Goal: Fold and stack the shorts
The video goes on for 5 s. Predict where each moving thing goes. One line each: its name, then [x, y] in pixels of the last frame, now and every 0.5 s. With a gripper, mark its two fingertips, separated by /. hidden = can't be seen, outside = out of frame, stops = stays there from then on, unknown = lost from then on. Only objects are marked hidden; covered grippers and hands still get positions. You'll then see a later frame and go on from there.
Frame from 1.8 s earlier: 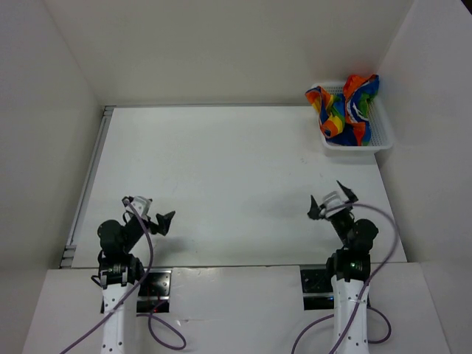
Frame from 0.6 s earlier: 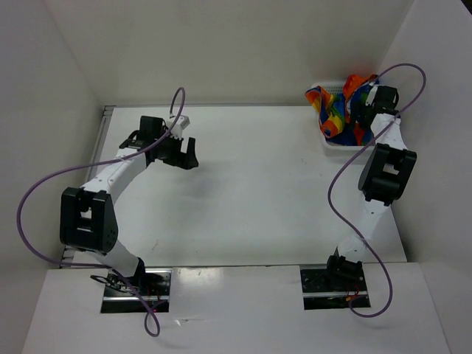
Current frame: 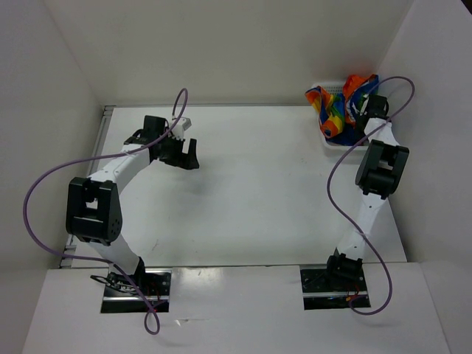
rainbow striped shorts: [345, 111] [333, 89] [320, 68] [237, 131] [236, 141] [235, 151] [235, 152] [235, 152] [237, 139] [223, 110] [204, 101]
robot's left gripper: [181, 161]/[199, 166] [181, 159]/[199, 164] [165, 142]/[186, 149] [125, 136]/[151, 139] [148, 173]/[170, 176] [152, 175]/[172, 175] [164, 169]/[177, 169] [174, 173]/[178, 173] [180, 157]/[180, 157] [108, 54]/[108, 54] [73, 42]/[73, 42]
robot's right gripper: [358, 138]/[360, 138] [350, 108]/[350, 108] outside [247, 81]/[248, 81] [283, 162]/[303, 159] [280, 160]/[299, 160] [279, 165]/[298, 165] [278, 164]/[298, 165] [283, 155]/[283, 155] [282, 34]/[282, 34] [292, 66]/[292, 66]

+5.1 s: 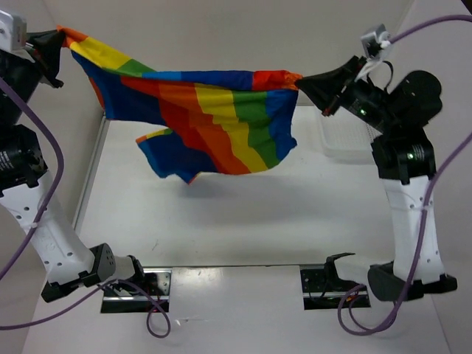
rainbow striped shorts: [198, 114] [207, 150] [224, 162] [234, 174] [238, 188] [237, 208] [237, 210] [237, 211] [227, 172] [222, 154] [221, 152]
robot's left gripper: [62, 29]/[62, 29] [101, 38]/[101, 38] [163, 86]/[163, 86] [170, 135]/[170, 135] [183, 193]/[183, 193] [193, 224]/[193, 224] [173, 226]/[186, 231] [189, 208]/[200, 214] [185, 170]/[197, 173] [177, 138]/[192, 141] [170, 191]/[185, 197]
robot's right gripper: [297, 78]/[297, 78] [289, 82]/[289, 82] [277, 106]/[277, 106] [291, 125]/[291, 125] [302, 164]/[302, 164] [309, 202]/[309, 202] [313, 182]/[323, 170] [286, 192]/[286, 192] [275, 164]/[275, 164] [253, 133]/[265, 126] [278, 169]/[292, 164]

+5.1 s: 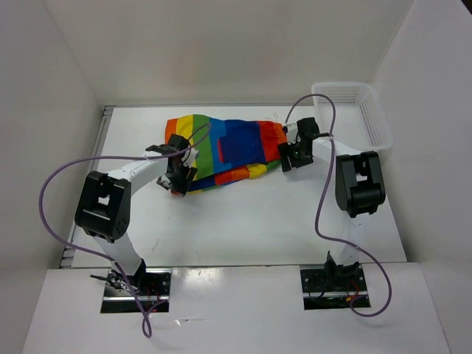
rainbow striped shorts: [221, 152] [216, 149] [209, 146] [207, 145] [205, 144] [213, 144] [222, 150] [225, 153] [224, 153] [220, 150] [218, 150]
robot's left gripper: [169, 189]/[184, 195] [176, 191]/[180, 192] [178, 189]/[178, 189] [178, 189]/[178, 189] [177, 189]/[177, 189] [172, 181]/[172, 181] [174, 186]/[174, 186] [173, 187]/[173, 187] [173, 186]/[173, 186] [173, 186]/[173, 186] [165, 182]/[165, 182]
robot's right gripper: [283, 170]/[297, 166] [275, 157]/[289, 155] [265, 148]/[279, 146] [260, 146]/[274, 148] [263, 146]/[263, 146] [271, 140]/[271, 140] [274, 166]/[284, 161] [290, 166]/[304, 159] [281, 173]/[294, 166] [279, 164]/[281, 163] [280, 143]/[280, 143]

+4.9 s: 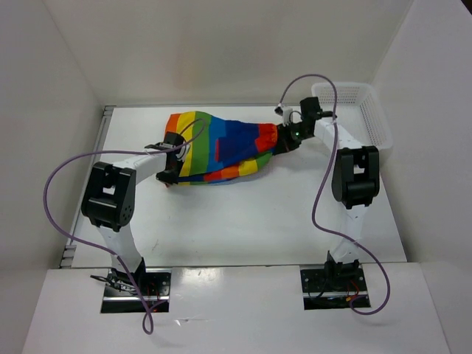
rainbow striped shorts: [217, 148] [225, 154] [228, 161] [230, 163] [230, 163] [230, 163] [229, 162] [229, 162] [225, 160] [227, 167] [223, 163]
robot's left gripper: [168, 184]/[168, 184] [164, 180]/[164, 180] [169, 192]/[173, 194] [160, 180]/[170, 182] [174, 186]/[183, 188] [182, 192]/[182, 192] [182, 188]/[184, 189] [182, 186]/[182, 186] [165, 172]/[165, 172] [168, 200]/[168, 200] [163, 185]/[163, 185]
robot's right gripper: [275, 153]/[275, 153] [291, 173]/[291, 173] [300, 198]/[309, 186] [294, 167]/[304, 154] [294, 160]/[306, 153] [295, 166]/[310, 162] [295, 172]/[300, 172] [298, 167]/[298, 167] [292, 166]/[292, 166] [292, 185]/[292, 185] [288, 181]/[288, 181]

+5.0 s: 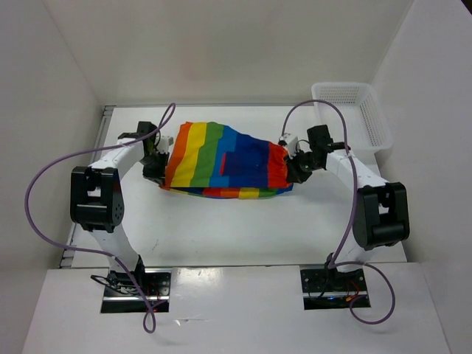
robot's left gripper: [163, 184]/[163, 184] [156, 196]/[158, 196] [147, 168]/[157, 170] [182, 192]/[190, 195] [181, 194]/[189, 197] [183, 184]/[194, 188] [189, 159]/[200, 163] [183, 148]/[195, 150] [166, 148]/[178, 149] [173, 135]/[185, 137] [220, 143]/[230, 147]
robot's right gripper: [288, 180]/[288, 180] [290, 207]/[297, 197] [291, 155]/[293, 152] [279, 167]/[279, 167] [276, 149]/[276, 149] [272, 132]/[277, 130] [274, 149]/[292, 148] [269, 166]/[282, 169] [276, 164]/[276, 164] [289, 158]/[289, 158] [292, 159]/[292, 159]

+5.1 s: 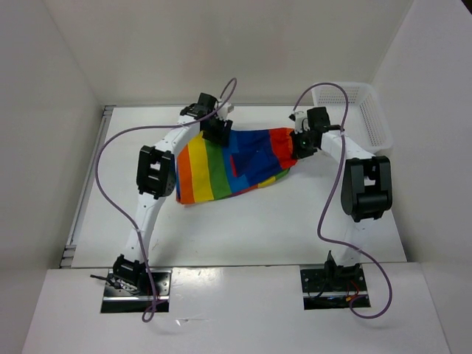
rainbow striped shorts: [230, 161] [243, 157] [258, 159] [248, 159] [240, 163] [237, 163] [235, 163] [235, 163] [234, 162] [233, 166] [233, 167]
robot's left gripper: [217, 142]/[228, 146] [207, 141]/[220, 146] [207, 154]/[220, 158] [216, 154]/[220, 155] [215, 153]/[217, 153] [204, 148]/[212, 149] [178, 131]/[190, 133] [195, 144]/[207, 147] [201, 147]/[201, 147] [204, 148]/[204, 148] [193, 142]/[209, 145]
robot's right gripper: [294, 157]/[294, 157] [306, 146]/[306, 146] [316, 135]/[316, 135] [267, 138]/[267, 138] [230, 162]/[230, 162] [207, 172]/[211, 162] [223, 178]/[227, 167] [219, 181]/[223, 171] [224, 173]/[224, 173] [221, 190]/[221, 187] [212, 179]/[214, 172]

